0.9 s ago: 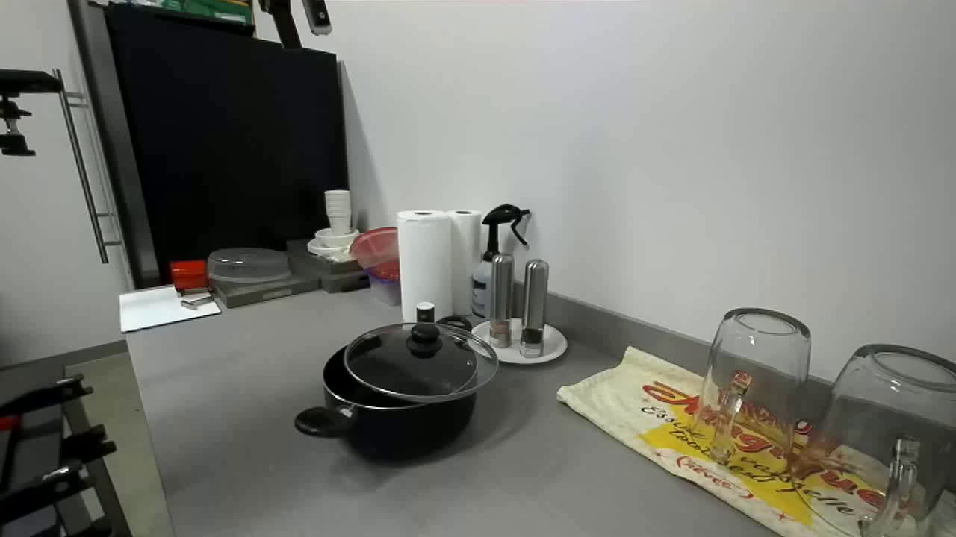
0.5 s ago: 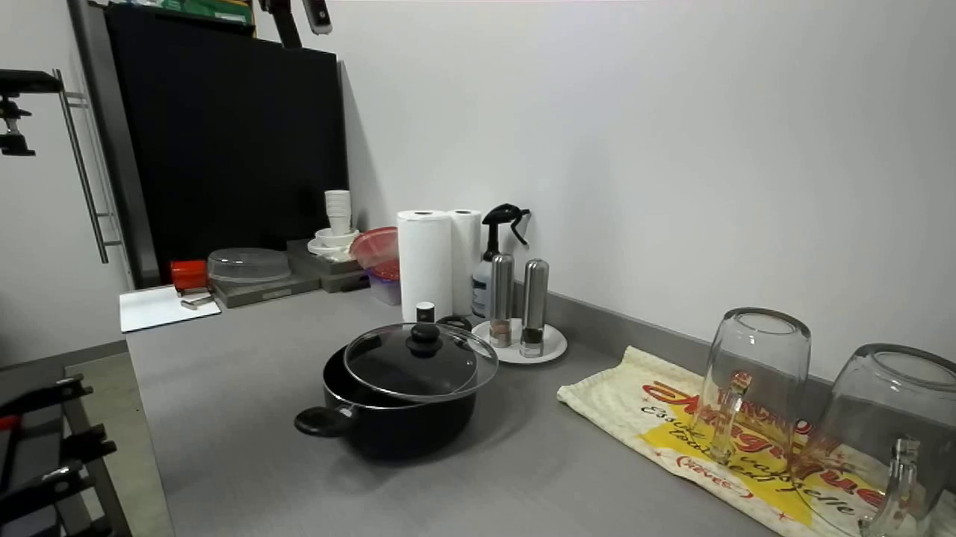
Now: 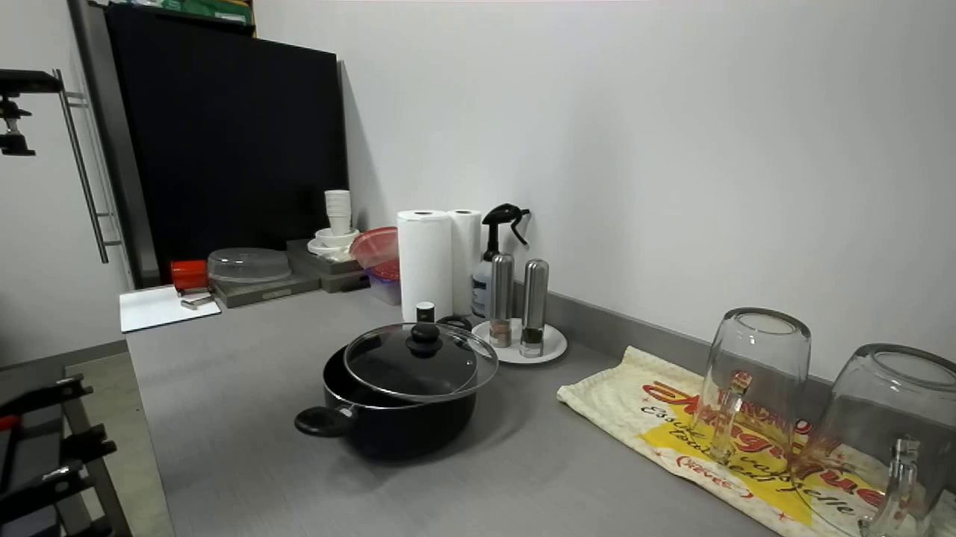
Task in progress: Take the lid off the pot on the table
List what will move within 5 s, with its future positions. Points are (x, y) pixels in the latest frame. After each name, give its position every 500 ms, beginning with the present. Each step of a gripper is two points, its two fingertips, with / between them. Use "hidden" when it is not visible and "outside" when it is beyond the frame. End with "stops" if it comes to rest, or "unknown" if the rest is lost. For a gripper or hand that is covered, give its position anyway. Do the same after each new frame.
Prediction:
gripper: outside (437, 74)/(402, 84) (430, 212)/(399, 207) (424, 279)/(395, 266) (437, 288)/(408, 275) (435, 317)/(406, 302) (435, 311)/(406, 296) (435, 323)/(406, 307) (437, 333)/(408, 317) (435, 336)/(406, 319) (431, 342)/(404, 326)

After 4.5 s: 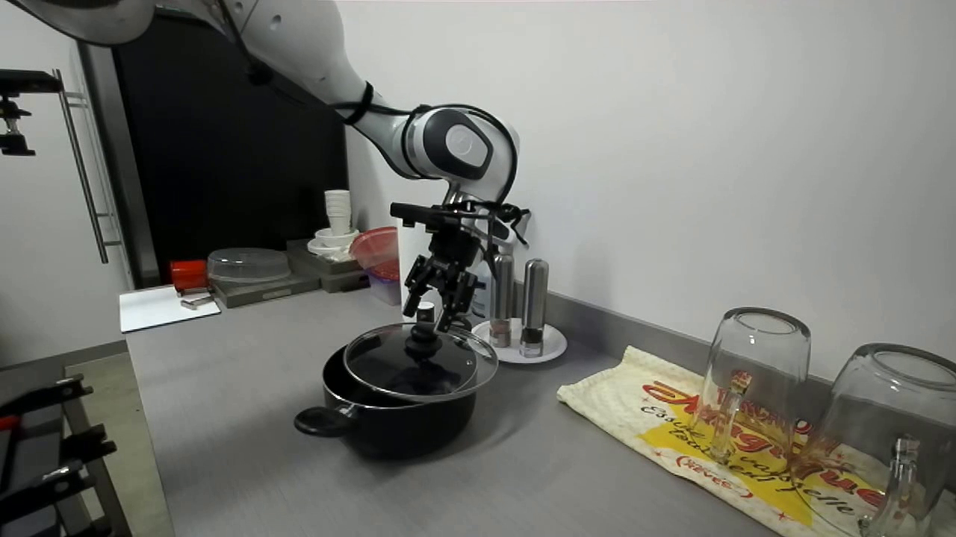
glass pot lid with black knob: (421, 361) (422, 360) (423, 359) (428, 352) (447, 301) (431, 228) (390, 207) (328, 248) (303, 315) (314, 320) (326, 325)
gripper: (435, 335)/(407, 318) (432, 342)/(404, 325) (423, 343)/(408, 333) (429, 335)/(415, 327) (451, 283)/(434, 277) (442, 203)/(422, 205) (397, 188)/(376, 190) (338, 232)/(317, 232) (316, 297)/(294, 298) (323, 315)/(303, 316) (335, 308)/(317, 308)

